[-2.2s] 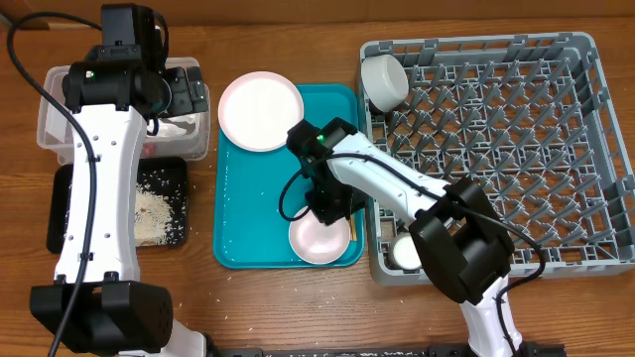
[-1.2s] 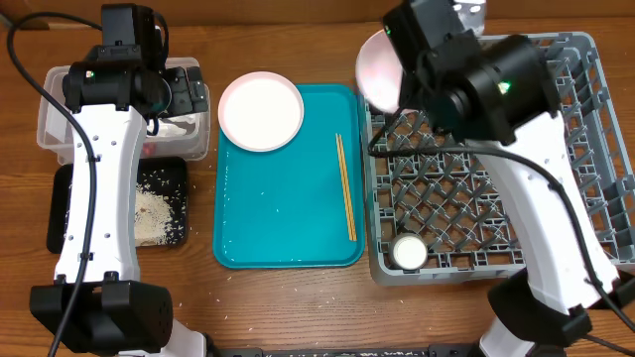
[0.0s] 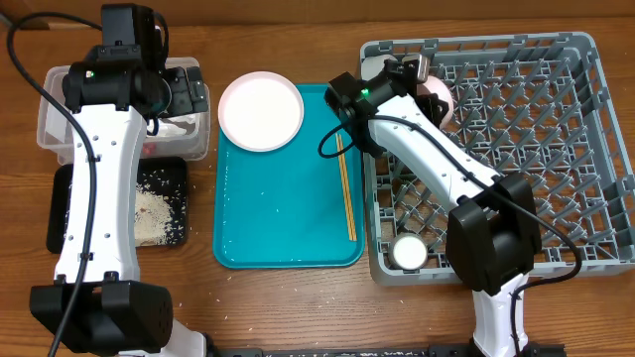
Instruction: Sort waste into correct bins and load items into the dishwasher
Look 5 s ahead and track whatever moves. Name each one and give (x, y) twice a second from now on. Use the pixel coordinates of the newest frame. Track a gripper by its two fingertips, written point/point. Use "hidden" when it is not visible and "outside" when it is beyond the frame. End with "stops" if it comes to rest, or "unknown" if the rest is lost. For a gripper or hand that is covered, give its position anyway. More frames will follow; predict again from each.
small pink bowl: (429, 103) (425, 110) hidden hidden hidden hidden (393, 154) stops
pink plate: (261, 111) (261, 111) (261, 111) (261, 111) (262, 122) (264, 138) (267, 155) (337, 60) (376, 58) (407, 74) (439, 90)
robot's right gripper: (448, 110)/(448, 110) (447, 120)/(448, 120) (419, 135)/(435, 131) (343, 122)/(393, 121) (291, 97)/(324, 99) (298, 135)/(312, 136) (310, 155)/(310, 155) (405, 52)/(405, 52) (511, 62)/(511, 62) (491, 81)/(492, 81) (423, 82)/(475, 75)

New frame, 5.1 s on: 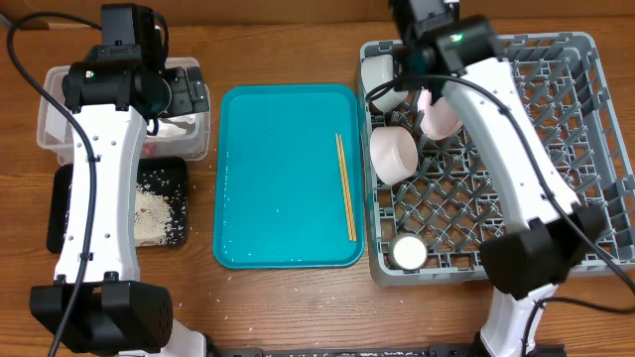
wooden chopstick: (343, 187) (343, 187) (343, 187) (343, 187) (333, 191) (324, 142) (377, 121) (438, 171) (440, 205) (431, 210) (431, 210)
robot's right gripper: (412, 73)/(463, 69) (311, 140)/(346, 133) (321, 173)/(350, 166) (319, 178)/(345, 172) (322, 181)/(335, 178) (315, 152)/(316, 151) (365, 85)/(365, 84) (452, 158)/(453, 158) (430, 155)/(456, 152) (308, 161)/(340, 149) (324, 183)/(353, 172)

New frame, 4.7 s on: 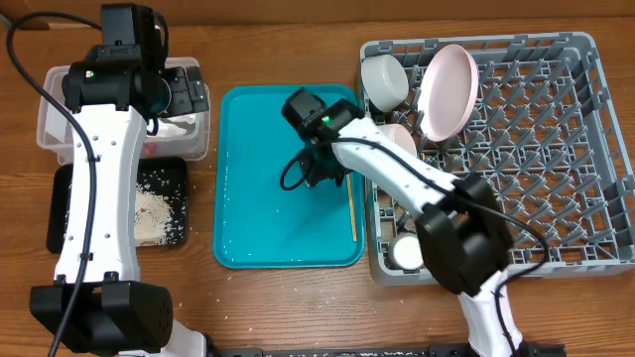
wooden chopstick: (349, 187) (339, 190) (327, 196) (321, 199) (321, 199) (321, 199) (323, 197) (358, 121) (420, 140) (432, 175) (444, 204)
robot's right gripper: (318, 176)/(348, 165) (328, 184)/(356, 175) (324, 193)/(324, 193) (311, 117)/(329, 111) (306, 172)/(331, 159) (311, 183)/(318, 179) (311, 172)/(311, 171) (348, 94)/(348, 94) (420, 111)/(420, 111) (433, 159)/(446, 157) (414, 129)/(471, 123)

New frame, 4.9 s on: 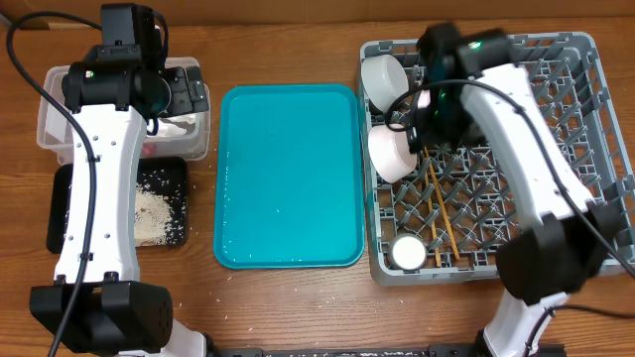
robot's left gripper: (140, 107)/(195, 95) (140, 107)/(195, 95) (140, 107)/(195, 95) (139, 106)/(195, 95) (139, 106)/(195, 94) (139, 106)/(195, 94) (139, 106)/(194, 95) (128, 79)/(186, 68) (149, 188)/(203, 179) (164, 216)/(215, 209) (161, 214)/(213, 208)
robot's right gripper: (418, 148)/(468, 140) (435, 113)/(502, 113) (523, 88)/(601, 94) (475, 179)/(533, 170) (465, 202)/(517, 197) stops

